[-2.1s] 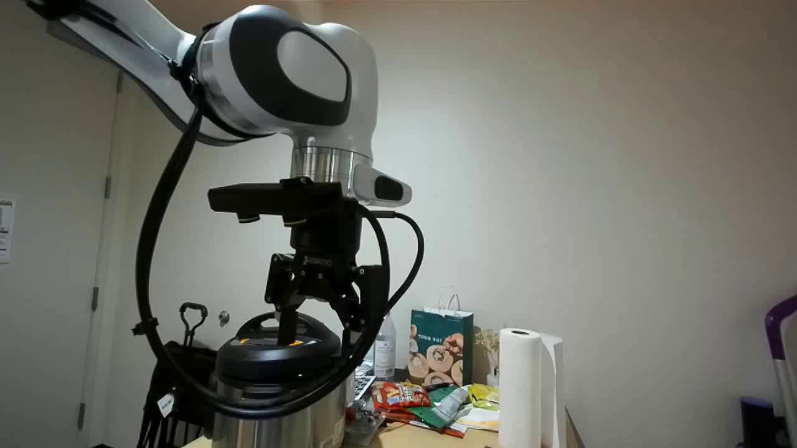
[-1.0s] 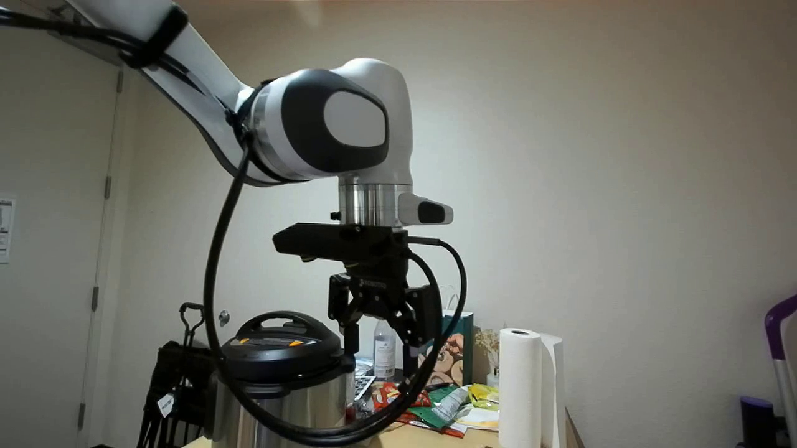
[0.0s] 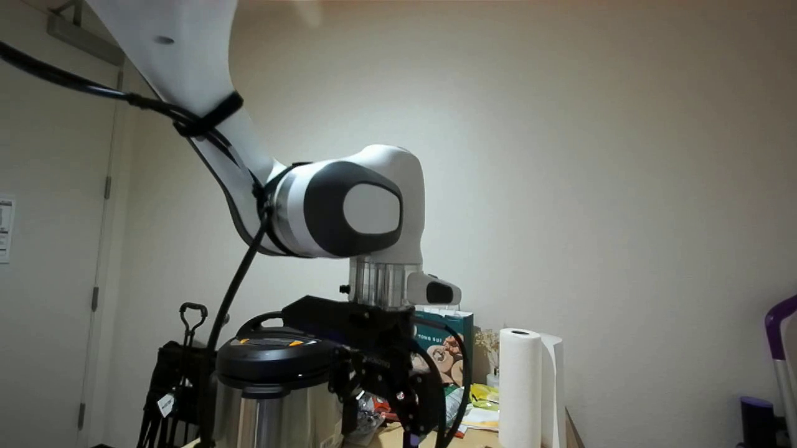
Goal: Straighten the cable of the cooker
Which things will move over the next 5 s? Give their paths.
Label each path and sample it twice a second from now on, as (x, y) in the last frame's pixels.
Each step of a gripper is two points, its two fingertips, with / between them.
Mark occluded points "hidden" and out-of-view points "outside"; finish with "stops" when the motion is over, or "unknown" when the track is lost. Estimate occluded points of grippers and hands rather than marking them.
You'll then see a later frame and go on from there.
gripper: outside/(351, 432) outside outside outside outside outside outside outside outside outside outside

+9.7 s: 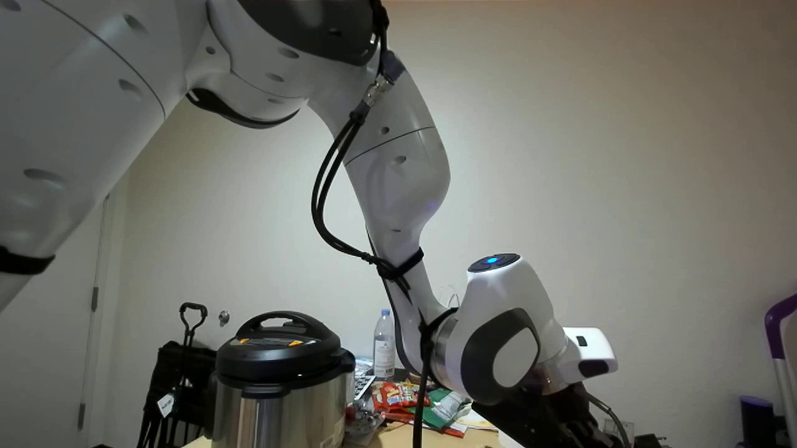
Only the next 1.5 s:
black power cable with plug: (633, 439) (609, 409) (635, 389) hidden
gripper: outside (629, 422)/(629, 422) (708, 380)/(708, 380) (752, 408)/(733, 389)

